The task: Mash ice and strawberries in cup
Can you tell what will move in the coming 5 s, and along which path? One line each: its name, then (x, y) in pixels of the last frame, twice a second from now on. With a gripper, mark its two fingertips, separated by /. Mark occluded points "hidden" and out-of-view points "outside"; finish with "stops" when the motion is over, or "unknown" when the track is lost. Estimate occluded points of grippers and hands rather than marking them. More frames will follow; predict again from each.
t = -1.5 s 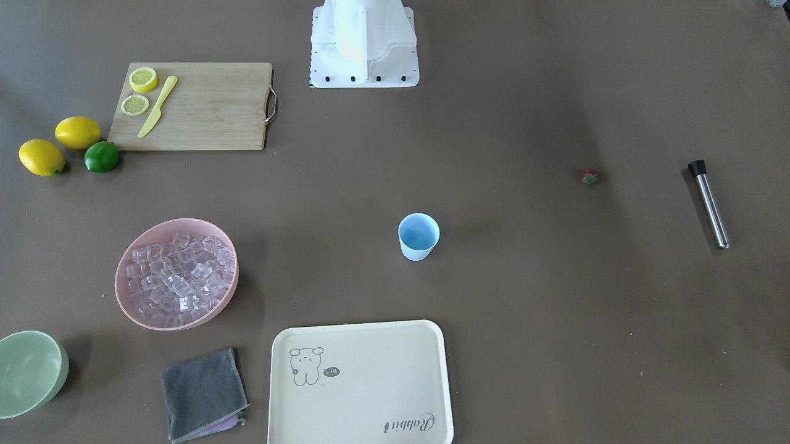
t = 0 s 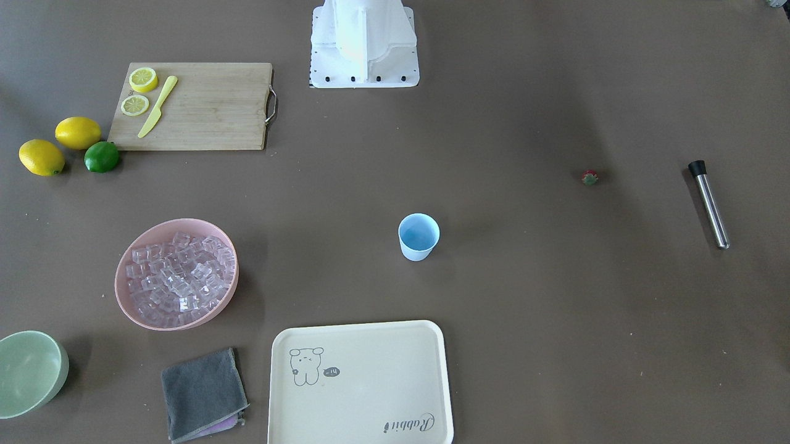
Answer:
clear ice cube: (181, 287) (181, 287) (181, 287) (181, 287) (181, 287) (181, 287) (181, 287) (181, 288) (181, 289) (181, 290) (219, 276)
robot's right gripper: outside (20, 208)/outside (142, 220)/(86, 232) (180, 234)/(124, 245) (198, 262)/(147, 274) (209, 271)/(168, 286) (206, 274)/(169, 291) (196, 281)/(172, 292) (195, 282)/(173, 292) stops

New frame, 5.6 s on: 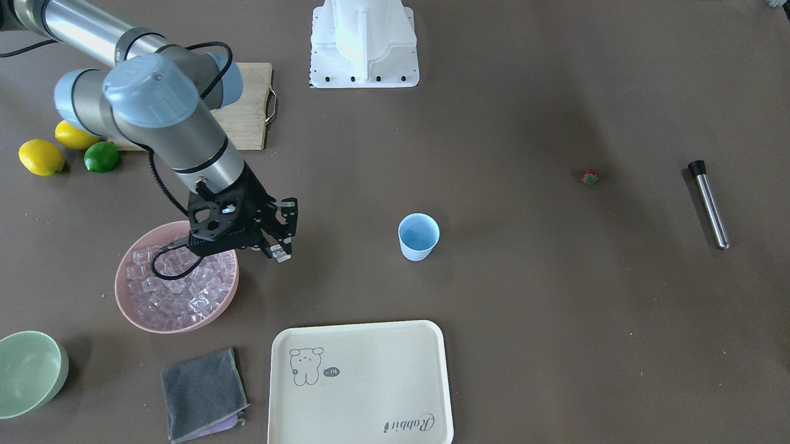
clear ice cube: (280, 253) (335, 234) (390, 216) (418, 216) (416, 236) stops
robot's right gripper: (285, 251)/(270, 256) (391, 214)/(376, 217) (423, 203)/(409, 206) (428, 211)/(413, 213) (434, 208)/(410, 213) (434, 205)/(386, 215) (340, 240)/(290, 252) (225, 263)/(174, 282) (218, 267)/(172, 284) (219, 265)/(181, 278) (211, 263)/(179, 274)

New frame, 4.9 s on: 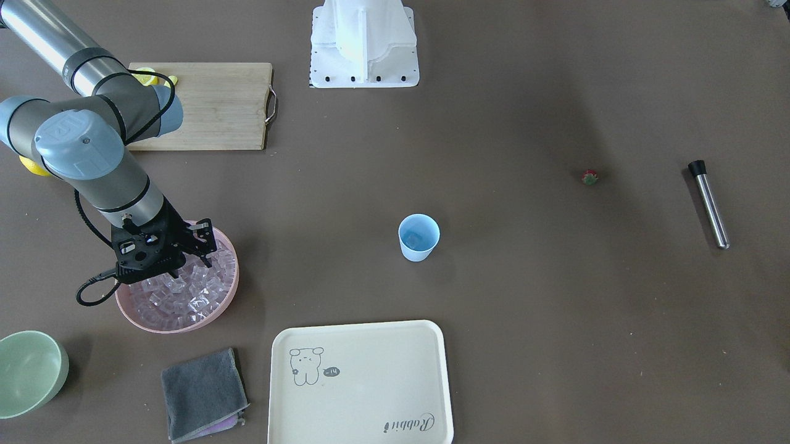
clear ice cube: (201, 273) (202, 273) (202, 273) (214, 264) (264, 244) (362, 224) (422, 217) (420, 234) (420, 243) stops
robot's right gripper: (211, 264)/(179, 274) (213, 265)/(187, 274) (213, 267)/(192, 274) (211, 264)/(196, 269) (278, 239)/(262, 243) (394, 212)/(379, 213) (437, 209)/(423, 211) (434, 217)/(418, 218) (431, 219)/(404, 222) (344, 244)/(305, 253) (219, 293)/(179, 307)

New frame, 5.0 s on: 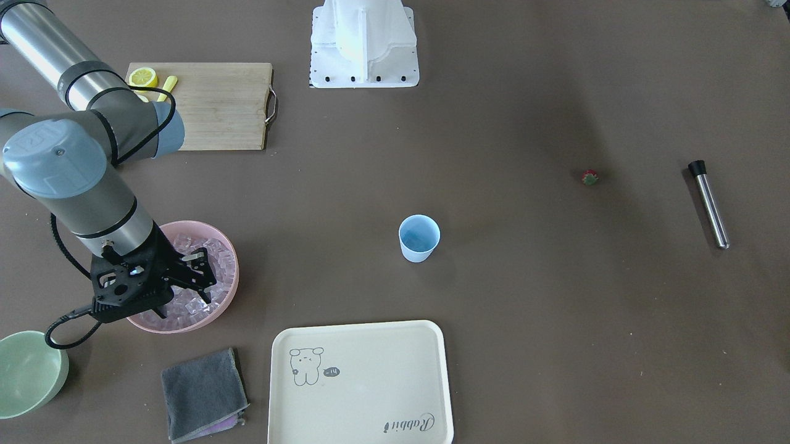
clear ice cube: (196, 306) (196, 306) (196, 306) (195, 306) (195, 303) (196, 297) (267, 274) (342, 250) (417, 225) (424, 231) (421, 239)
robot's right gripper: (213, 297)/(172, 311) (197, 310)/(161, 325) (202, 300)/(168, 315) (205, 296)/(176, 308) (200, 299)/(186, 305) (204, 291)/(190, 297) (296, 253)/(282, 257) (416, 216)/(402, 218) (435, 216)/(422, 219) (436, 217)/(414, 221) (405, 218)/(359, 227)

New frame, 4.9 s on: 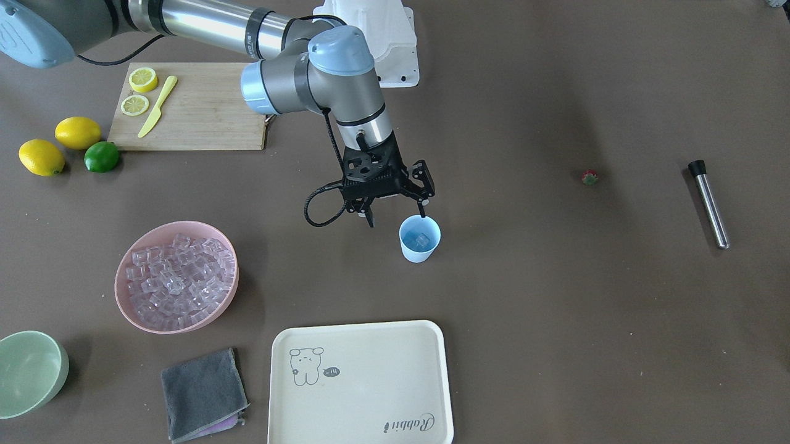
red strawberry: (590, 178) (590, 178) (590, 178) (590, 178) (590, 178) (590, 178) (590, 178) (590, 178) (590, 178) (590, 178) (564, 188)
robot's left gripper: outside outside (768, 173)/(729, 172) (715, 179)/(679, 178) (706, 187)/(669, 189) (664, 184)/(629, 188) (616, 178)/(579, 179) (607, 180)/(572, 179) (597, 183)/(583, 183) (593, 183)/(581, 183) (572, 193)/(560, 192)
robot's right gripper: (421, 216)/(377, 225) (304, 212)/(257, 224) (162, 204)/(110, 221) outside outside outside outside outside outside stops

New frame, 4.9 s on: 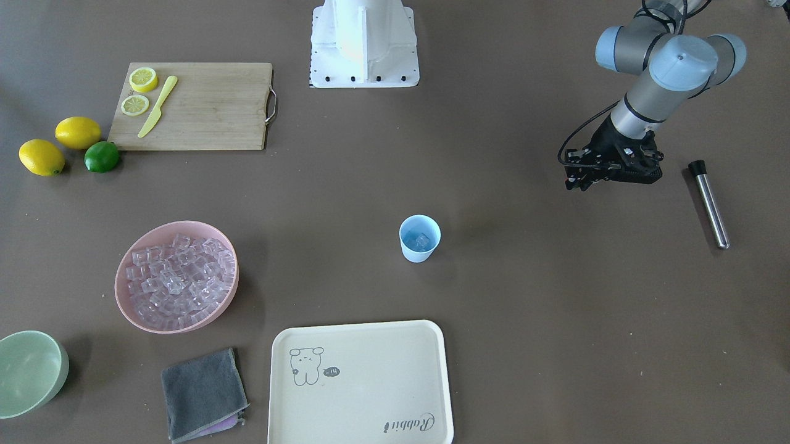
red strawberry: (576, 184) (509, 205) (467, 212) (431, 219) (424, 235) (420, 244) stops
robot's left gripper: (581, 188)/(569, 187) (516, 209)/(503, 209) (474, 211)/(461, 212) (437, 220)/(423, 222) (435, 232)/(422, 234) (450, 227)/(408, 232) (527, 217)/(484, 223) (663, 212)/(619, 214) (750, 206)/(706, 206) (755, 210)/(714, 212) (750, 219)/(711, 221)

